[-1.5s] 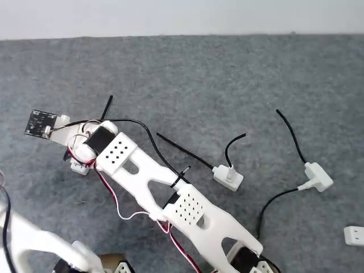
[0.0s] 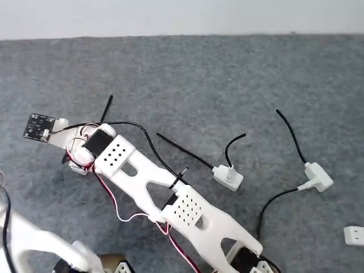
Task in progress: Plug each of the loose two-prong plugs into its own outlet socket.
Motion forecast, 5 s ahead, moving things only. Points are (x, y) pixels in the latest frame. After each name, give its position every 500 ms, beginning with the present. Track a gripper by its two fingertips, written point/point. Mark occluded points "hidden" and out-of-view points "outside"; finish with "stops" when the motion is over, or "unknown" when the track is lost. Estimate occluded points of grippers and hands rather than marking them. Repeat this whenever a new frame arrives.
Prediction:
left gripper: outside outside outside outside outside outside (77, 153)/(137, 162) (100, 171)/(151, 176) (103, 186)/(151, 190) (105, 192)/(151, 197) (105, 194)/(152, 199)
right gripper: (82, 154)/(91, 150) (84, 153)/(93, 149) (85, 154)/(95, 150) (87, 150)/(100, 144) (98, 127)/(122, 114) (145, 113)/(186, 93) (200, 130)/(248, 107) (220, 171)/(259, 150) (225, 186)/(264, 167) (228, 194)/(266, 177) (228, 198)/(266, 182)

